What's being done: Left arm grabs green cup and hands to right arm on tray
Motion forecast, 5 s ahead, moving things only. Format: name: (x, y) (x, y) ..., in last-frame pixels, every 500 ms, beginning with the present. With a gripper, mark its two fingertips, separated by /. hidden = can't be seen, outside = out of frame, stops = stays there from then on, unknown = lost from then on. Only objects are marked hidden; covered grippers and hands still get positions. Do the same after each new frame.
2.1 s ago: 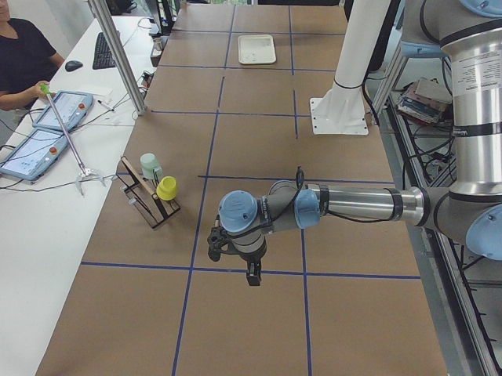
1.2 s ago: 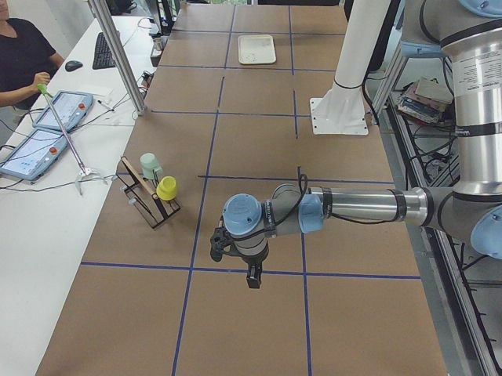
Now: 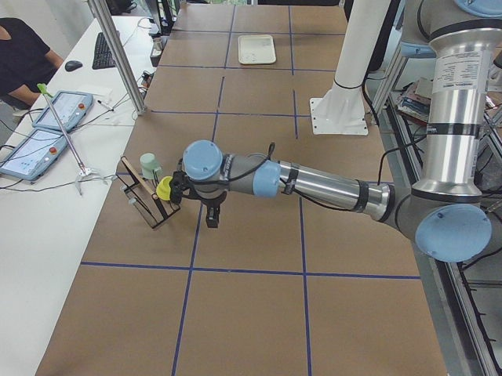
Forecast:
pale green cup: (151, 166) (151, 166) (151, 166) (151, 166) (151, 166) (151, 166) (151, 166) (154, 163) (165, 149) (175, 136) (183, 126)
robot's left gripper: (217, 221)/(219, 194) (177, 171)/(180, 149) (151, 155)/(156, 138) (141, 158)/(147, 143) (143, 166)/(148, 151) (145, 167)/(150, 153) (146, 167)/(151, 154) (147, 165)/(151, 155) (148, 153)/(152, 143) (157, 134)/(161, 122) (193, 121)/(194, 109)
robot's right gripper: outside (269, 1)/outside (270, 1)/outside (271, 1)/outside (271, 1)/outside (271, 1)/outside (271, 1)/outside (271, 1)/outside (271, 1)/outside (271, 2)/outside (265, 10)/(262, 7)

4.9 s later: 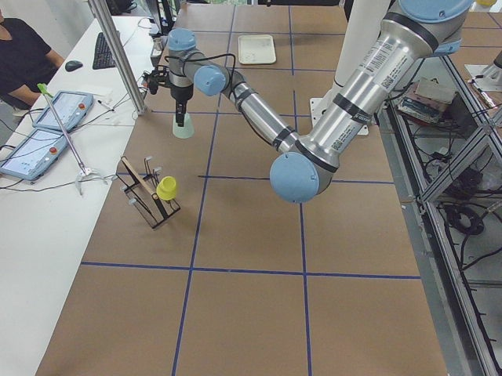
pale green cup: (183, 126) hidden hidden hidden hidden (270, 50) (276, 46) (278, 45) stops
robot's left gripper: (181, 126)/(183, 114) (213, 111)/(212, 98) (231, 97)/(228, 83) (244, 82)/(240, 68) (258, 70)/(254, 57) (272, 62)/(268, 49) (277, 58)/(272, 46) (279, 58)/(274, 46) (280, 56)/(276, 44) stops
robot's right gripper: (268, 6)/(265, 2) (258, 25)/(255, 21) (255, 49)/(254, 47) (266, 57)/(265, 61) (271, 38)/(273, 50) (275, 24)/(276, 41) (276, 22)/(278, 40) (277, 27)/(278, 39) (276, 30)/(277, 39) (277, 34)/(277, 37) (278, 35)/(278, 36)

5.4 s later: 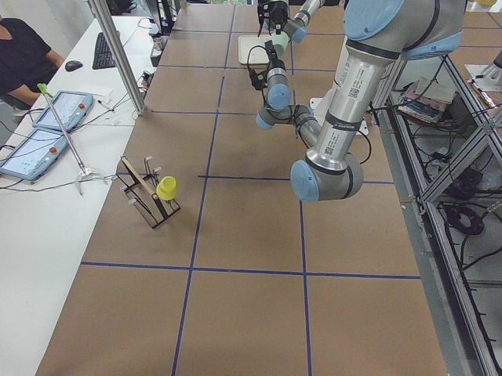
pale green cup: (279, 43) (262, 46) (245, 47) (246, 42) (248, 37) (252, 39) (254, 41) stops
robot's left gripper: (276, 60)/(269, 42) (263, 66)/(255, 48) (249, 89)/(243, 70) (241, 108)/(237, 89) (240, 113)/(235, 95) (238, 115)/(234, 96) (237, 115)/(233, 96) (230, 121)/(227, 103) (229, 154)/(232, 136) (224, 203)/(234, 184) (225, 241)/(236, 218)
robot's right gripper: (278, 34)/(278, 35) (262, 48)/(262, 48) (240, 37)/(240, 37) (239, 33)/(239, 33) (245, 35)/(246, 35) (253, 37)/(253, 37) (254, 40)/(254, 39) (254, 40)/(254, 36) (251, 20)/(252, 13) (255, 8)/(255, 2) (258, 5)/outside

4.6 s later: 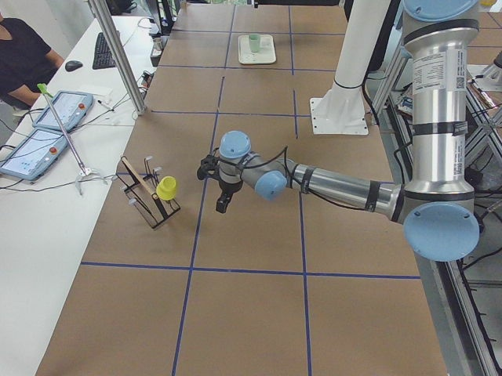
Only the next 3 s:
robot's left gripper: (223, 209)/(234, 190) (226, 243)/(237, 220) (230, 250)/(239, 226) (241, 254)/(249, 229) (247, 248)/(254, 223) (250, 246)/(257, 220) (247, 253)/(256, 228)
robot's right gripper: (256, 8)/(255, 1) (258, 5)/outside (260, 5)/outside (261, 5)/outside (264, 6)/outside (267, 2)/outside (270, 1)/outside

